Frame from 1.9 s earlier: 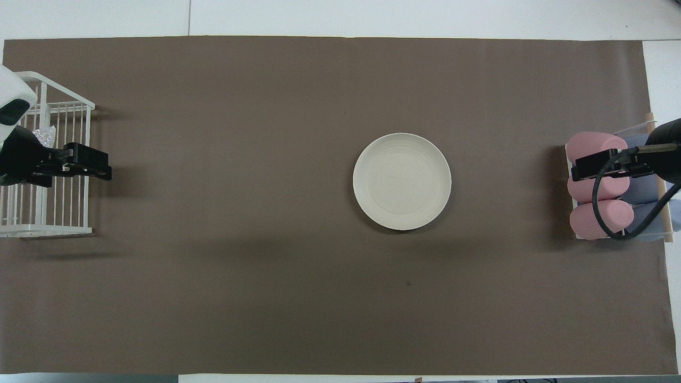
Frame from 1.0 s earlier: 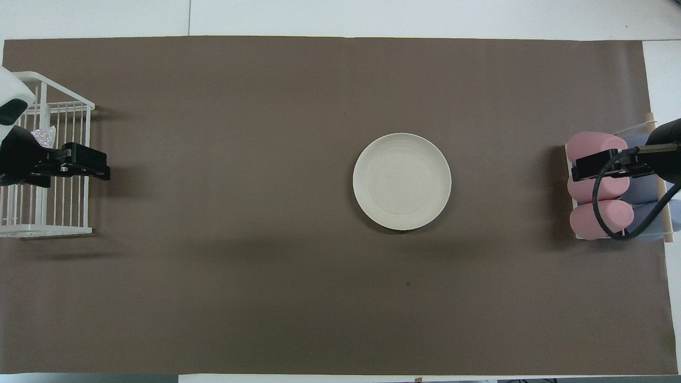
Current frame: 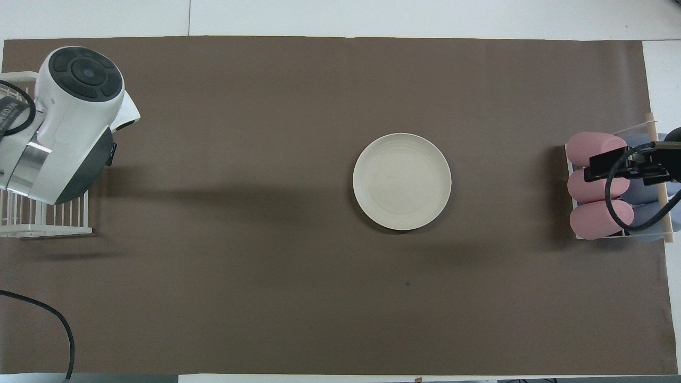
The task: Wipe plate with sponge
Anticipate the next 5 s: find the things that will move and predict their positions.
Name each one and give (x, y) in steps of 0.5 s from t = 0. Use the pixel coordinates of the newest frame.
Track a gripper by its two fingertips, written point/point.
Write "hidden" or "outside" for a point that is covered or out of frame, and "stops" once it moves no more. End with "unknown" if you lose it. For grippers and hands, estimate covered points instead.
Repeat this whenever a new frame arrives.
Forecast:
silver mesh sponge: hidden hidden hidden hidden hidden (120, 168) (180, 173) (247, 201) (289, 219) (298, 224) (298, 226)
robot's left gripper: (85, 159)/(27, 143) (72, 151)/(20, 130) (56, 152)/(14, 140) (36, 146)/(33, 146) (39, 143)/(37, 143) (108, 154)/(105, 155) (171, 155)/(170, 157) (226, 194)/(226, 196) (271, 214)/(270, 215) (281, 220)/(281, 220) (280, 222)/(280, 223)
robot's right gripper: (644, 178)/(588, 174) (627, 197)/(572, 177) (603, 200)/(553, 165) (601, 197)/(554, 161) (558, 216)/(526, 166) (544, 226)/(516, 174) (494, 234)/(481, 176) (470, 226)/(461, 167) (400, 229)/(403, 167) (332, 265)/(335, 206) (322, 257)/(324, 199)

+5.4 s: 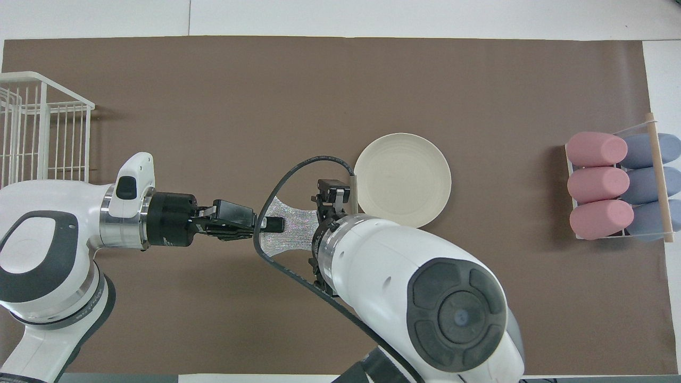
silver mesh sponge: (296, 229) (294, 230) (294, 232) (295, 234) (307, 229) (359, 214) (378, 208) (389, 204) (403, 201) (409, 200) (386, 207)
robot's left gripper: (280, 224)/(280, 224) (279, 225)/(278, 226) (279, 230)/(279, 230) (280, 231)/(280, 232) (278, 230)/(272, 241) (248, 228)/(231, 242) (203, 237)/(174, 245) (174, 243)/(138, 247) (174, 240)/(136, 245) (179, 232)/(141, 239) (181, 229)/(143, 236)
robot's right gripper: (316, 256)/(318, 200) (308, 263)/(309, 208) (310, 250)/(308, 218) (309, 236)/(309, 230) (317, 232)/(316, 226) (373, 212)/(370, 207) (386, 200)/(384, 196) (387, 200)/(386, 197) (420, 189)/(418, 186) (421, 189)/(418, 186) (386, 204)/(384, 201)

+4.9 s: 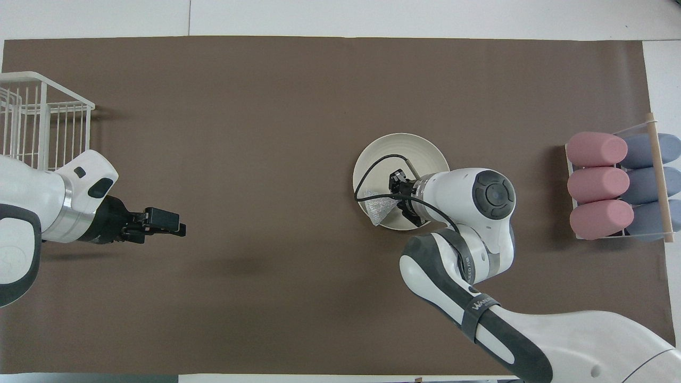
silver mesh sponge: (386, 206) (382, 208) (406, 197) (411, 193) (393, 197) (386, 195) (388, 190) (377, 193) (376, 197) (357, 207) (347, 212)
robot's left gripper: (181, 229)/(143, 237) (181, 226)/(142, 234) (180, 222)/(142, 231) (180, 221)/(142, 231) (181, 222)/(143, 231) (182, 222)/(143, 231) (201, 215)/(168, 231) (235, 194)/(218, 221) (291, 192)/(279, 220) (329, 199)/(315, 225) (337, 185)/(322, 209)
robot's right gripper: (392, 201)/(390, 197) (387, 203)/(385, 200) (414, 189)/(411, 186) (422, 184)/(420, 181) (394, 193)/(392, 190) (392, 187)/(390, 183) (399, 189)/(397, 185) (385, 192)/(383, 187) (389, 198)/(387, 193) (362, 213)/(361, 208) (361, 214)/(359, 209)

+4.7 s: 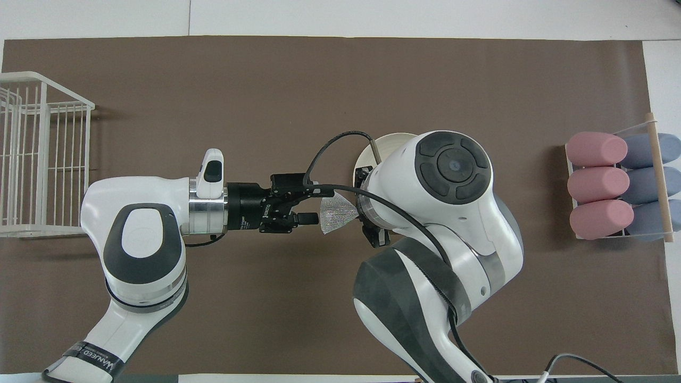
silver mesh sponge: (347, 212) (347, 212) (347, 211) (328, 208) (275, 201) (221, 192) (159, 194) hidden hidden hidden hidden
robot's left gripper: (331, 189)/(318, 215) (342, 195)/(330, 213) (338, 207)/(337, 208) (327, 207)/(326, 208) (273, 197)/(272, 198) (209, 184)/(208, 185) (141, 182)/(139, 183) (71, 181)/(67, 182) (4, 155)/(0, 155) (1, 155)/outside (19, 162)/(16, 161)
robot's right gripper: (361, 214)/(359, 209) (360, 214)/(359, 209) (362, 217)/(359, 203) (386, 217)/(372, 171) (478, 176)/(445, 140) (501, 168)/(457, 142) (563, 153)/(514, 144) (590, 158)/(537, 158) (617, 150)/(566, 151) (628, 165)/(574, 167) (634, 159)/(580, 160)

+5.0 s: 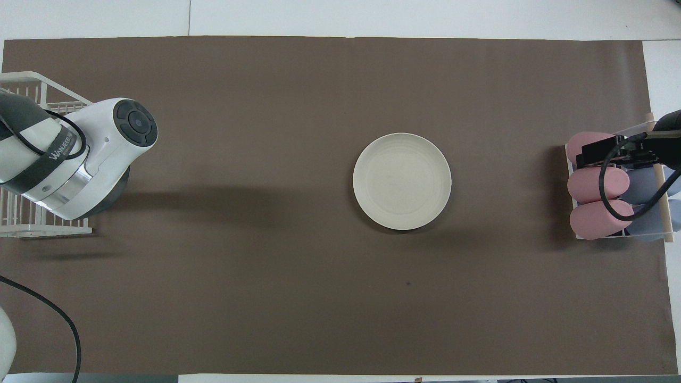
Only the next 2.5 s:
robot's left gripper: (18, 162)/(15, 161) (35, 161)/(18, 158) (63, 164)/(6, 157) (81, 157)/(20, 165) (77, 173)/(15, 190) (87, 188)/(28, 201)
robot's right gripper: (634, 159)/(581, 160) (640, 159)/(586, 159) (642, 165)/(589, 165) stops

